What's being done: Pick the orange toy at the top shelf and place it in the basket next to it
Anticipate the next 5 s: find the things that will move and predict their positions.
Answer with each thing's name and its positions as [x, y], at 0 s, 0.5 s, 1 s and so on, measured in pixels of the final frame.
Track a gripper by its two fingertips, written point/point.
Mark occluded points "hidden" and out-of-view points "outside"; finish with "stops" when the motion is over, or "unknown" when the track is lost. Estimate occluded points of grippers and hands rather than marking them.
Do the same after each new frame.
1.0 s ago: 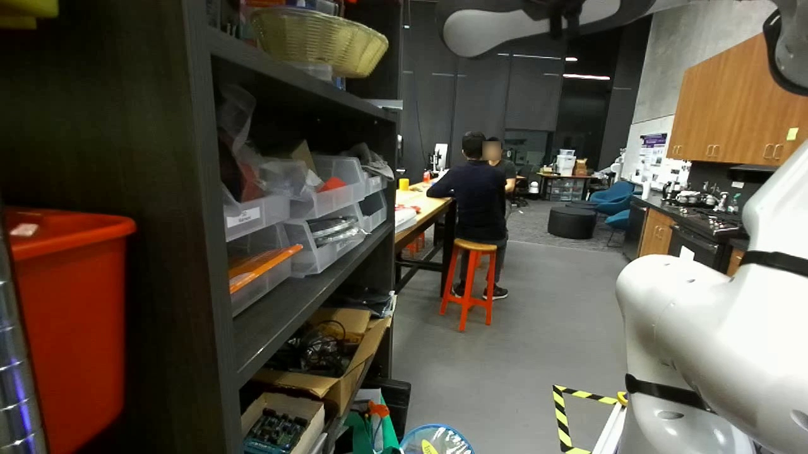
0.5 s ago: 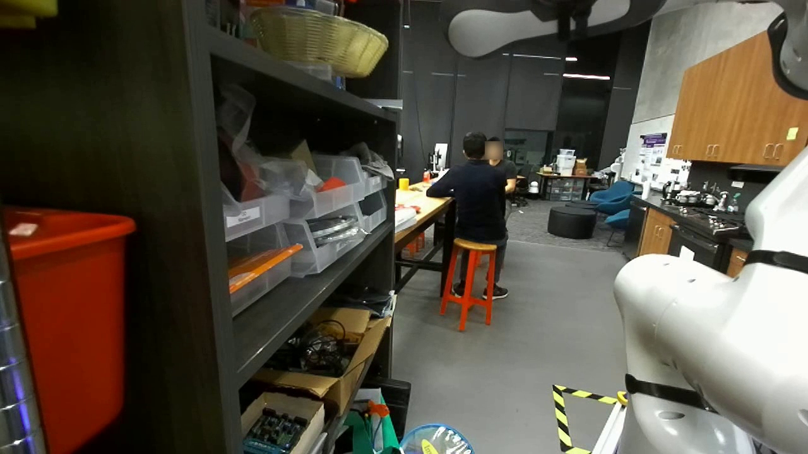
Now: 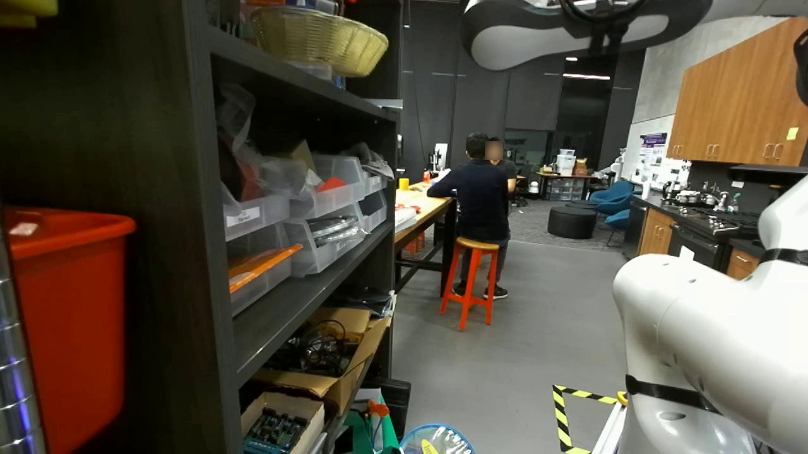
gripper: outside outside [282, 26]/outside [288, 101]/[310, 66] [300, 155]/[319, 114] [324, 207]/[343, 170] [348, 235]/[369, 205] [369, 221]/[393, 198] [376, 212]/[403, 195] [374, 216]/[403, 203] [374, 216]/[403, 203]

